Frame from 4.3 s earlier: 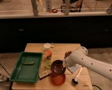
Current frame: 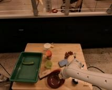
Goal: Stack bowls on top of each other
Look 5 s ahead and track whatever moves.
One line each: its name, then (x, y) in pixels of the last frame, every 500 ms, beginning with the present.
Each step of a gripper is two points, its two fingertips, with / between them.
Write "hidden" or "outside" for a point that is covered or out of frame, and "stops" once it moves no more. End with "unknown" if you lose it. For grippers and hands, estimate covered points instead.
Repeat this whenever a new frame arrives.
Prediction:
dark maroon bowl: (56, 79) (56, 79) (56, 79) (57, 78) (57, 77) stops
robot's right gripper: (61, 78)/(60, 79) (61, 78)/(60, 79) (62, 78)/(61, 78) (63, 77)/(62, 77) (64, 75)/(61, 77) (67, 74)/(58, 78) (68, 74)/(57, 78) (68, 73)/(58, 78) (68, 73)/(58, 77) (69, 72)/(58, 77) (68, 72)/(58, 76)

